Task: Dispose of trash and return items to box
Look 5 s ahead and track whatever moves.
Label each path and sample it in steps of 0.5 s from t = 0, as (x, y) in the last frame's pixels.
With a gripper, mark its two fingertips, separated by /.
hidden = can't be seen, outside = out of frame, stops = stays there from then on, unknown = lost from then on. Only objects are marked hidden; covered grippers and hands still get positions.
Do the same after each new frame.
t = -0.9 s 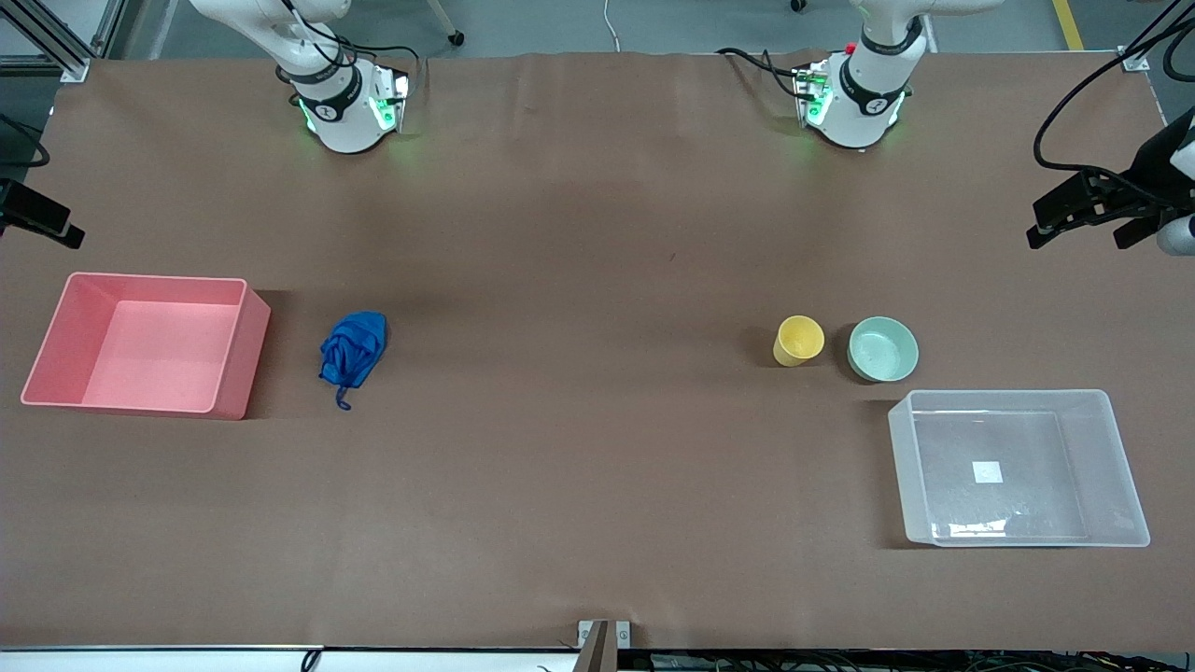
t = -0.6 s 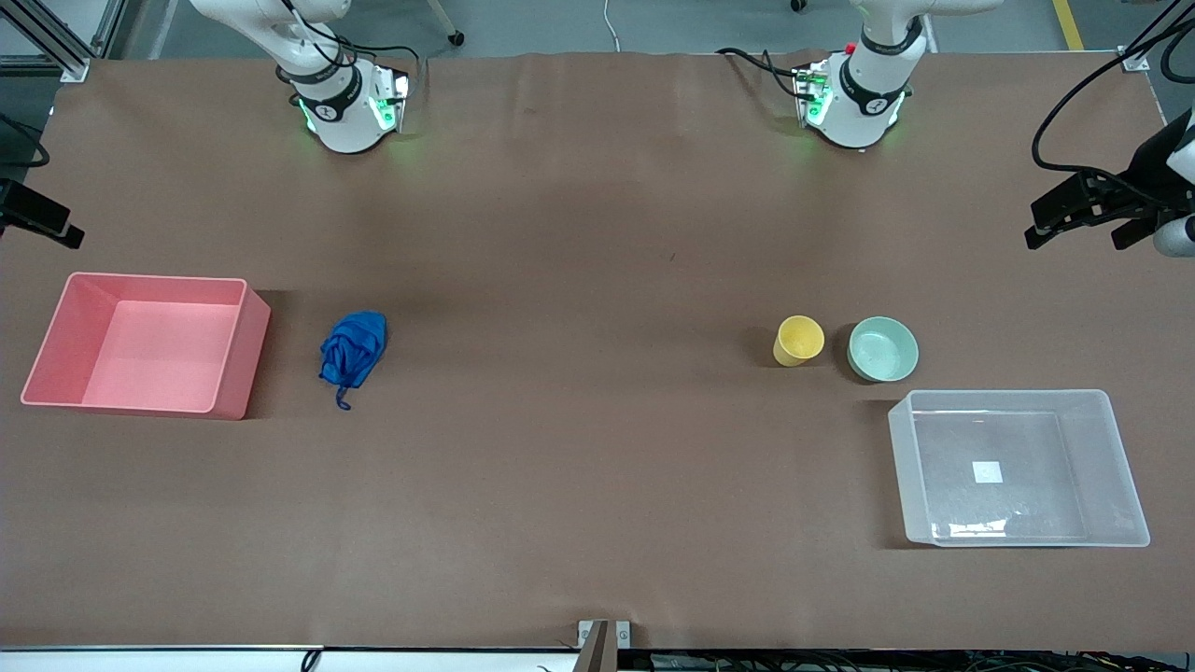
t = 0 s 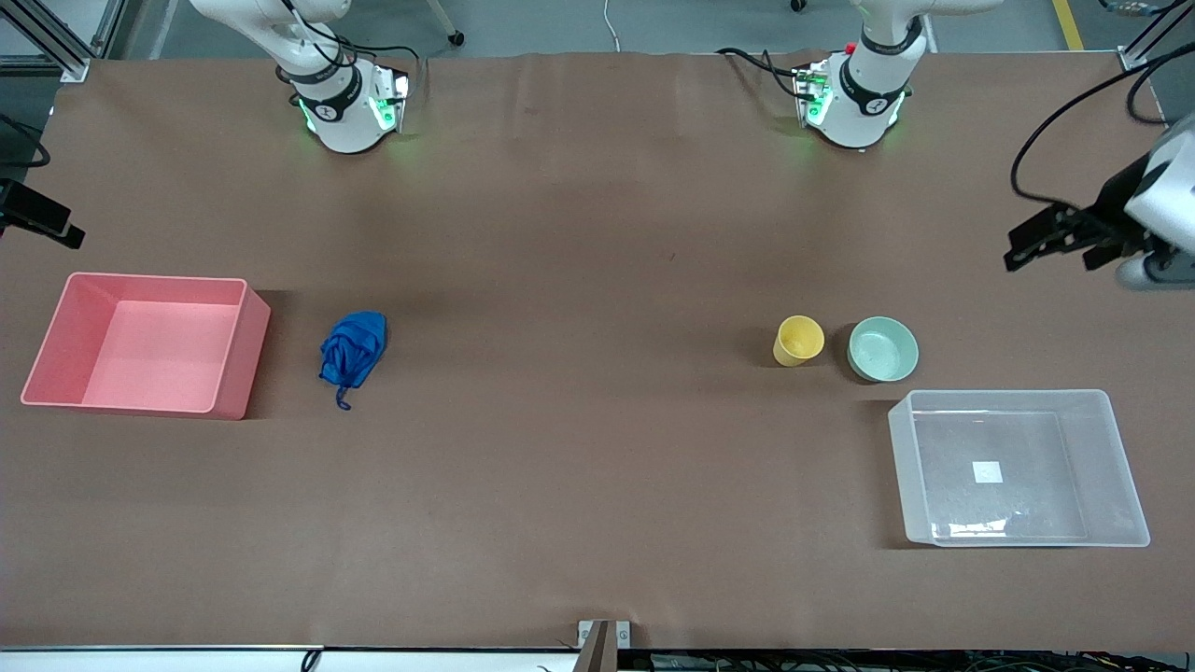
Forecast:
crumpled blue cloth: (353, 351) (353, 351) (353, 351) (358, 350) (360, 349) (296, 343) (179, 333) (145, 336) (178, 350) (188, 354) (189, 355)
mint green bowl: (883, 349) (883, 349) (883, 349) (883, 349) (889, 343) (923, 368) (974, 423) (986, 457) (967, 470) stops
robot's left gripper: (1010, 267)/(1081, 266) (940, 322)/(998, 320) (904, 344)/(953, 342) (888, 355)/(927, 353) (908, 353)/(913, 353) (955, 336)/(958, 336) (1015, 418)/(1017, 418) (1009, 465)/(1011, 465) (1002, 477)/(1030, 475) (964, 406)/(1024, 413) (836, 332)/(888, 348)
robot's right gripper: outside/(78, 240) (136, 283)/(205, 291) (281, 333)/(334, 338) (324, 349)/(370, 352) (351, 354)/(367, 354) (344, 346)/(351, 347) (193, 338)/(202, 339) (105, 339)/(113, 339) (150, 351)/(176, 350) (103, 351)/(161, 352) (107, 329)/(171, 340)

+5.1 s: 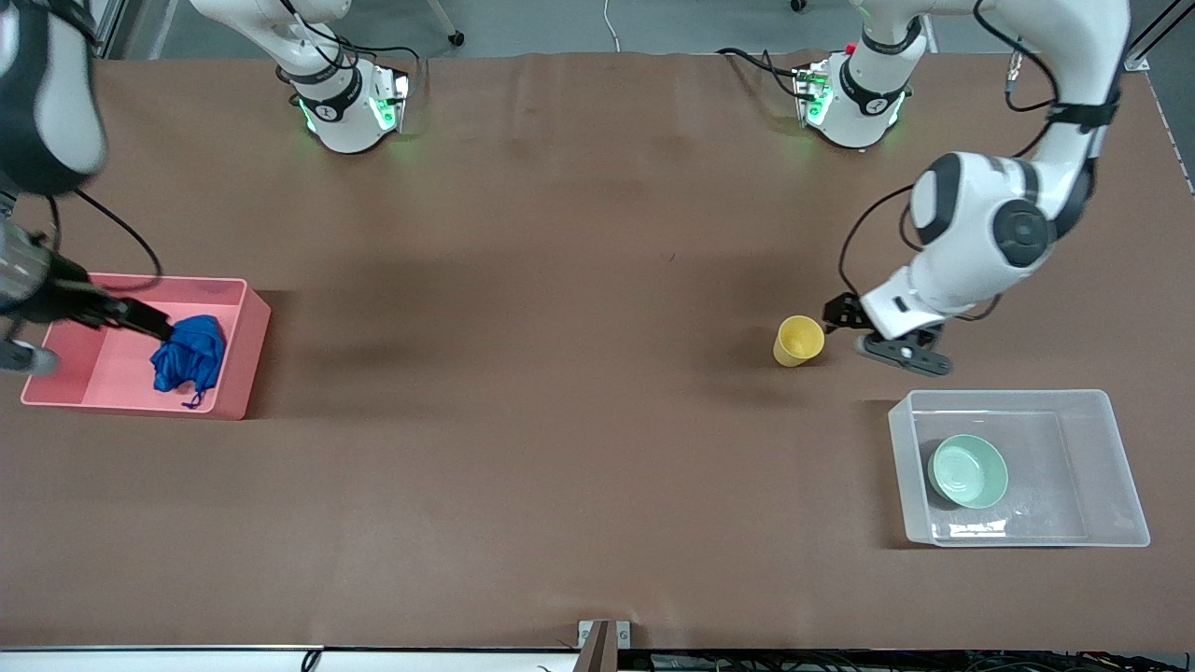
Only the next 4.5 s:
yellow cup: (797, 340) (797, 340) (794, 336) (877, 361) (969, 431) (983, 462) stops
robot's left gripper: (828, 330)/(879, 346) (795, 336)/(831, 349) (808, 345)/(810, 346) (890, 370)/(892, 370) (1007, 442)/(1008, 442) (994, 468)/(1001, 468) (1035, 473)/(1087, 473) (1066, 364)/(1140, 371) (1117, 268)/outside (1109, 237)/(1193, 237)
robot's right gripper: (99, 321)/(164, 332) outside/(69, 239) (8, 232)/(82, 246) stops

